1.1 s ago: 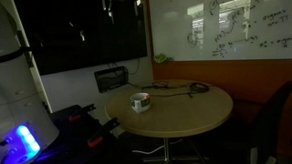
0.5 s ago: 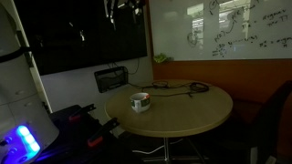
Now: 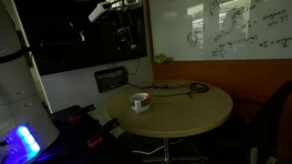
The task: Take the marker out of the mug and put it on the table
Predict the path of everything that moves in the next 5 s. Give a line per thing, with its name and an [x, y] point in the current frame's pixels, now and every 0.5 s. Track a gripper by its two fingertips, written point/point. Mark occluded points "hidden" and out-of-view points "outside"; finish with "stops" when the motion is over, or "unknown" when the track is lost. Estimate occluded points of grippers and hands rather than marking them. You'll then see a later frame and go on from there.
orange marker: [142, 102] [142, 102] [142, 102] [142, 102] [142, 102] [142, 102] [142, 102] [142, 101] [143, 97] [144, 87] [140, 80]
gripper: [135, 53]/[125, 54] [132, 73]/[127, 71] [134, 74]/[129, 73] [138, 76]/[136, 73] [137, 84]/[138, 81] [139, 91]/[140, 88] [141, 95]/[142, 93] [144, 97]/[145, 96] [146, 94]/[147, 94] [146, 84]/[146, 83] [142, 77]/[142, 76]

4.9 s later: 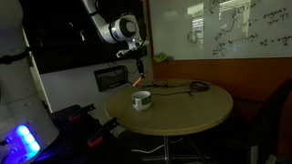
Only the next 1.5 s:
orange marker: [141, 79] [134, 87] [135, 94] [136, 97]
gripper: [143, 77]/[143, 76] [137, 84]/[137, 83] [137, 91]/[137, 90] [142, 83]/[140, 81]

